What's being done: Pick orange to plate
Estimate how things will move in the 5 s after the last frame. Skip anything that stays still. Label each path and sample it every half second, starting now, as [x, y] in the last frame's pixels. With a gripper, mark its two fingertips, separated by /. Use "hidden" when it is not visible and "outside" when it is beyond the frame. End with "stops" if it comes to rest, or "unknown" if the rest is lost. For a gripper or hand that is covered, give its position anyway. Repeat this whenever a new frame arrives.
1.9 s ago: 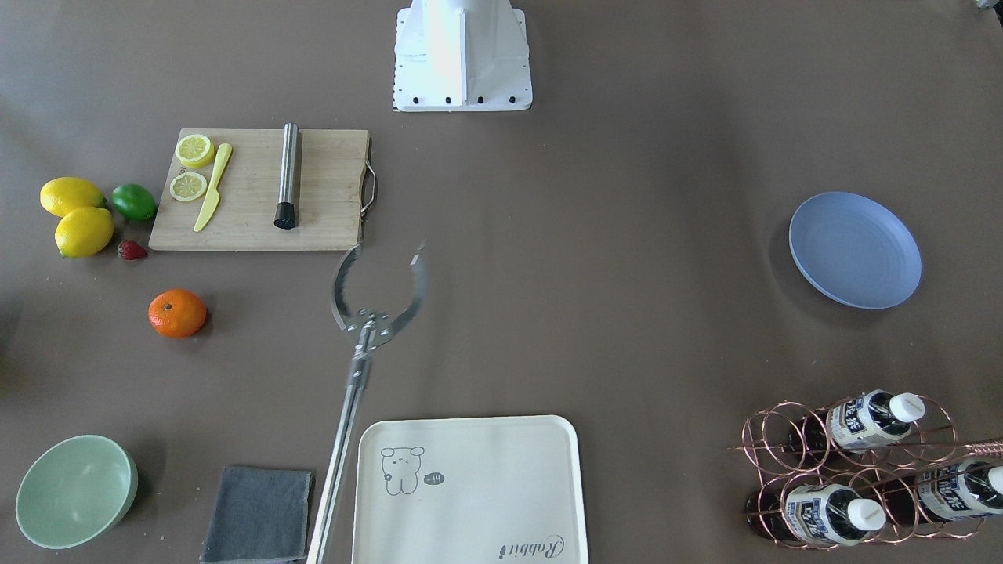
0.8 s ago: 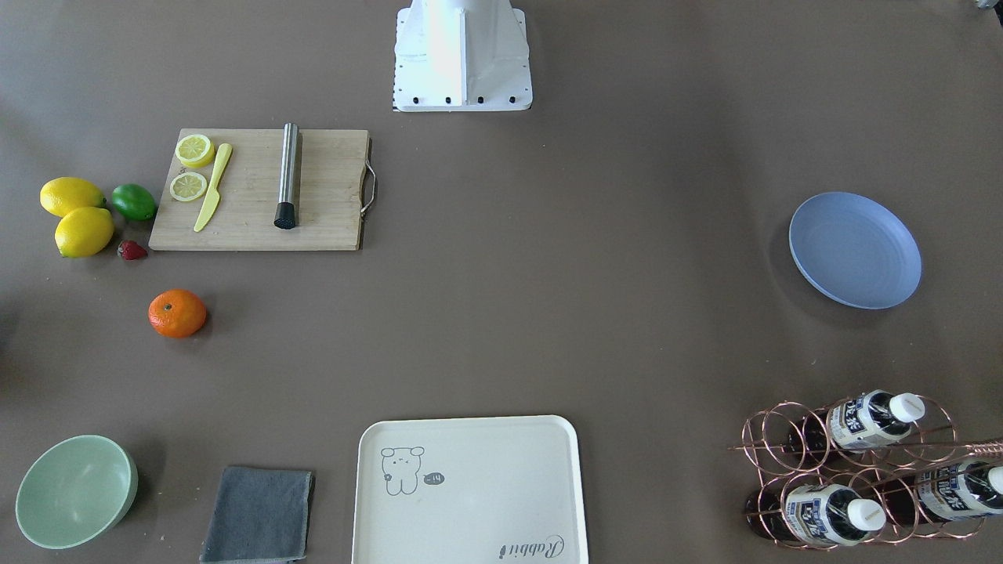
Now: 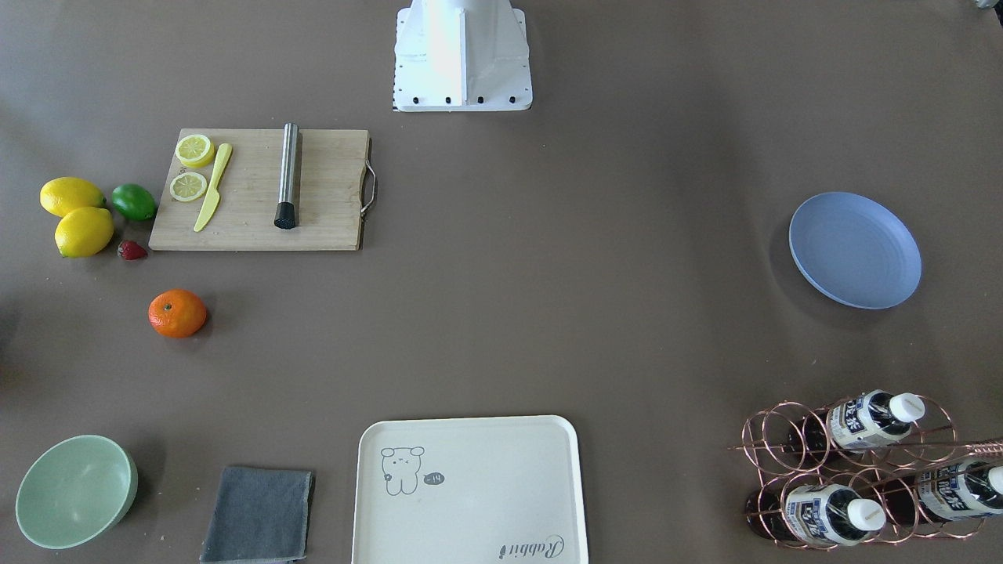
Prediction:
robot's left gripper: outside outside outside outside outside outside/[977, 208] outside/[967, 229] [985, 246]/[940, 241] [954, 252]/[913, 247] [937, 253]/[905, 249] [921, 258]/[910, 257]

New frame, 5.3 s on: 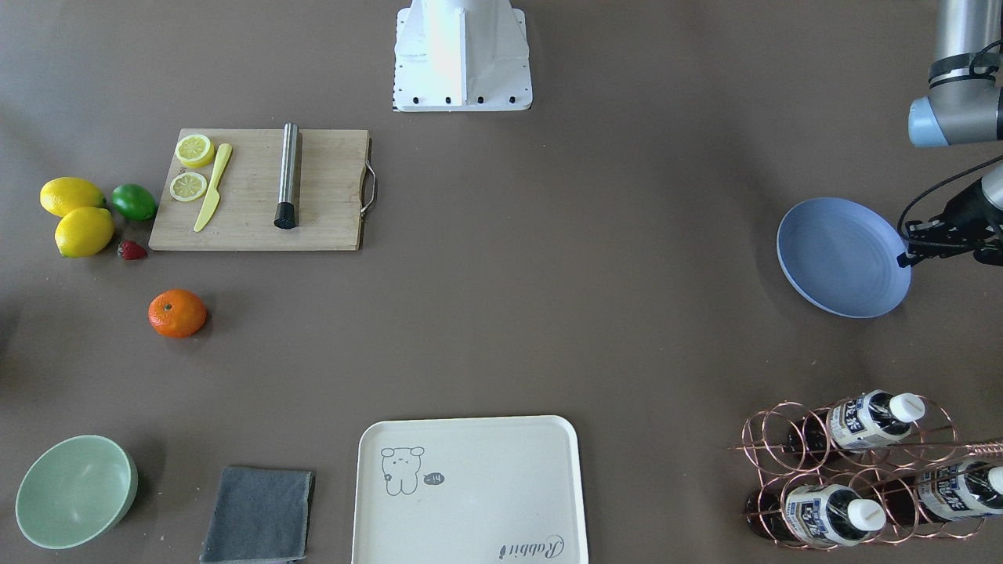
orange: [177, 313] [177, 313] [177, 313] [177, 313] [177, 313] [180, 313] [206, 314] [232, 315] [310, 284] [395, 243] [453, 215]
blue plate: [843, 257] [761, 264] [633, 258] [529, 249] [499, 239] [472, 230] stops
robot's left gripper: [908, 261]/[906, 260] [841, 259]/[838, 259] [692, 250]/[690, 250] [584, 232]/[582, 233] [550, 222]/[548, 222] [534, 214]/[532, 214] [545, 211]/[517, 213] [564, 217]/[519, 221] [663, 250]/[616, 254] [747, 278]/[698, 279] [757, 279]/[708, 280]
robot's right gripper: outside outside [68, 253]/[8, 276] [167, 272]/[107, 294] [198, 299]/[140, 321] [205, 301]/[147, 323] [202, 306]/[158, 322] [234, 307]/[190, 323] [342, 271]/[299, 284] [451, 219]/[409, 229] [481, 208]/[440, 217]

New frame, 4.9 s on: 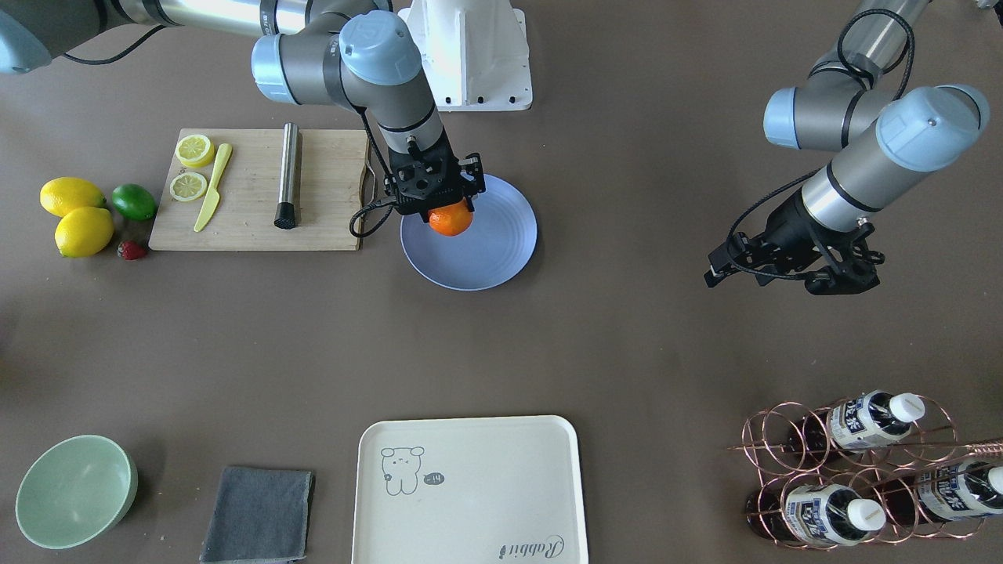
robot's left gripper: [757, 280]/[708, 280] [757, 279]/[708, 279] [756, 280]/[707, 279] [767, 282]/[718, 282] [956, 275]/[899, 270] outside outside outside outside stops
robot's right gripper: [476, 207]/[436, 217] [488, 213]/[448, 222] [487, 215]/[448, 224] [482, 219]/[428, 230] [309, 254]/[249, 266] [49, 274]/outside outside outside stops

